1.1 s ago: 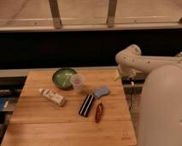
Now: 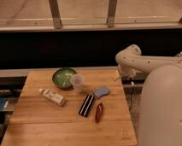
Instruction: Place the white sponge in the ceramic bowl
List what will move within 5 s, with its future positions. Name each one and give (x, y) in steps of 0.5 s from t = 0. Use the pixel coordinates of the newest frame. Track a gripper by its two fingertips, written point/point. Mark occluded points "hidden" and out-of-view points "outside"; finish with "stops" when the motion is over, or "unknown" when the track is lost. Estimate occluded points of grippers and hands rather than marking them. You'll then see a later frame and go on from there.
robot's right gripper: (115, 80)/(131, 74) (115, 80)/(131, 74) (115, 80)/(131, 74) (112, 80)/(128, 76) (105, 83)/(121, 78) (103, 85)/(118, 79) (102, 88)/(116, 82) (99, 91)/(113, 85) (98, 93)/(112, 87) (103, 91)/(110, 89) (106, 89)/(107, 89)

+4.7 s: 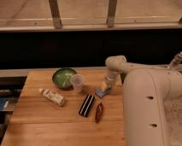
pale blue sponge: (103, 91) (103, 90) (103, 88) (102, 83) (99, 74) (92, 70) (84, 70) (75, 69) (68, 70) (64, 72) (64, 72)
clear plastic cup: (78, 83) (78, 83) (78, 83) (78, 83) (78, 83) (77, 83) (76, 84) (74, 85) stops
robot's right gripper: (105, 91)/(108, 89) (108, 88)/(108, 88) (109, 85)/(110, 84) (108, 80)/(109, 79) (107, 70)/(108, 70) (97, 64)/(98, 63) (90, 61)/(91, 61) (81, 63)/(81, 63) (70, 67)/(71, 66) (69, 67)/(69, 67) (69, 67)/(70, 66)

